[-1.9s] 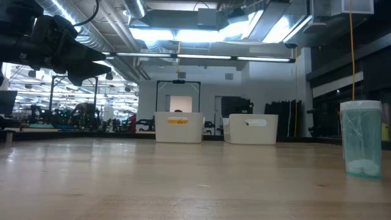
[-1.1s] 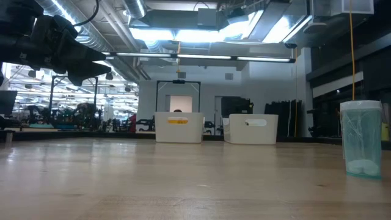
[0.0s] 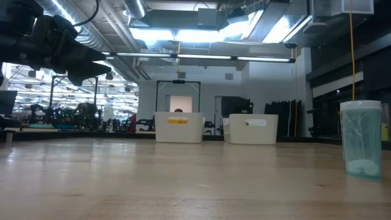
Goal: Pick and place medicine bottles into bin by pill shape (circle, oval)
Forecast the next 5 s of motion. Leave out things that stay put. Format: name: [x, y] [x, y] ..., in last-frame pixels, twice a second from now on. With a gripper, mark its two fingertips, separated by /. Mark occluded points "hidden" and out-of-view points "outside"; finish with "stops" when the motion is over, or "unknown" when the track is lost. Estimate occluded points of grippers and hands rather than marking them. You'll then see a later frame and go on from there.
teal pill bottle with white cap: hidden hidden [313, 40] [266, 74] [256, 94] [250, 116] [250, 123] [251, 125] [251, 126] hidden hidden
robot's right gripper: outside outside [322, 24]/[318, 30] [267, 66]/[269, 68] [253, 82]/[256, 83] [248, 113]/[252, 113] [242, 120]/[246, 120] [241, 120]/[246, 120] [240, 120]/[246, 120] [239, 119]/[245, 119] [260, 86]/[265, 87]

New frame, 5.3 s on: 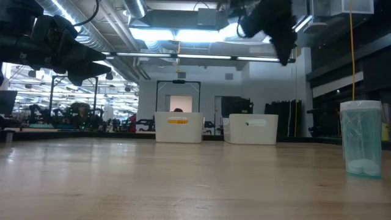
teal pill bottle with white cap: [362, 139] [362, 139] [362, 139] [361, 139] [347, 137] [292, 111] [261, 87] [259, 99] [259, 115] [258, 123] hidden
robot's right gripper: [281, 66]/[284, 68] [367, 64]/[360, 68] outside outside/[355, 130] [355, 128]/[327, 128] [287, 114]/[281, 114] [258, 69]/[260, 69] [259, 98]/[262, 98] [257, 111]/[261, 111] [254, 120]/[260, 120] [248, 112]/[255, 112]

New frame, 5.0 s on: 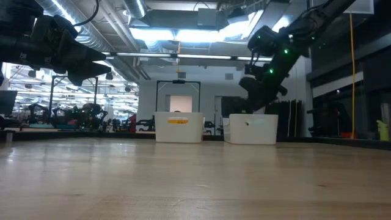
robot's right gripper: [249, 114]/[256, 114] [268, 94]/[274, 96] [363, 73]/[362, 77] outside outside outside outside outside outside outside outside

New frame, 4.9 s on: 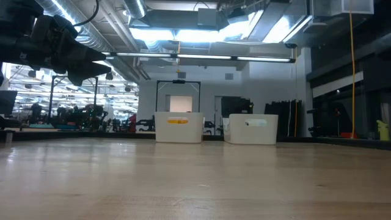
yellow pill bottle with white cap: hidden hidden hidden hidden hidden hidden [272, 52] [256, 63] [239, 73] [240, 92] [241, 110]
robot's right gripper: outside outside outside outside outside [279, 50]/[277, 48] [275, 44]/[276, 41] [265, 61]/[268, 62] [237, 65]/[240, 67] [238, 86]/[242, 87] [239, 106]/[243, 106]

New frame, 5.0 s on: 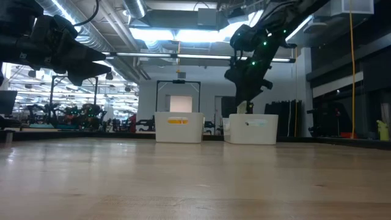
robot's right gripper: [239, 106]/[243, 106] [235, 107]/[239, 108] [237, 116]/[241, 116] [236, 125]/[241, 126] [234, 124]/[242, 125] [246, 94]/[253, 95] [260, 58]/[263, 65] [261, 76]/[260, 82] [286, 79]/[282, 85] [305, 63]/[297, 71] [312, 44]/[304, 52]

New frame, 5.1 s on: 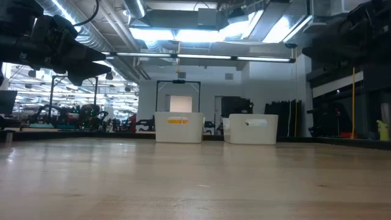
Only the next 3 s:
robot's right gripper: [313, 45]/[304, 52] [329, 57]/[317, 64] [343, 26]/[324, 35] stops

